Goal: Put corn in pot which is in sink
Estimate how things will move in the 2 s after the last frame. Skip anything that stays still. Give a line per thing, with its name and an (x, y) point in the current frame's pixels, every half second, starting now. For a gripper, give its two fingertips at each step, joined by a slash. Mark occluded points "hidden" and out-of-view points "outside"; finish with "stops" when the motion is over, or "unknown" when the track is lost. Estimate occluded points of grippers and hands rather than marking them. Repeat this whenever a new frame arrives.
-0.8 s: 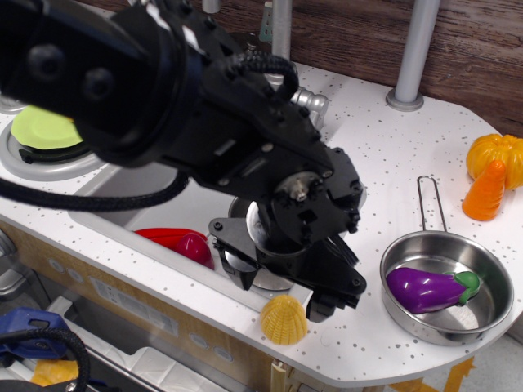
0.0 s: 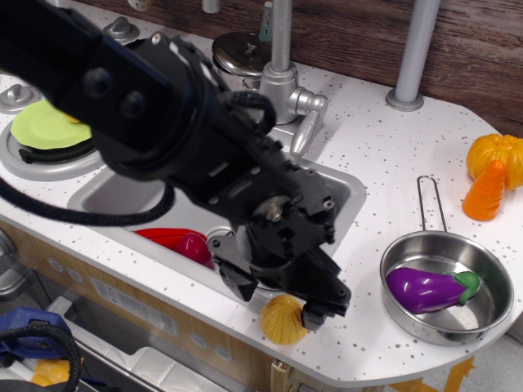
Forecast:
yellow toy corn: (284, 319) (278, 318) (273, 296) (268, 245) (270, 207)
black robot gripper: (245, 298)/(311, 327) (245, 306)/(306, 330) (246, 287)/(301, 310) (247, 236)/(294, 262) (253, 197)/(292, 224)

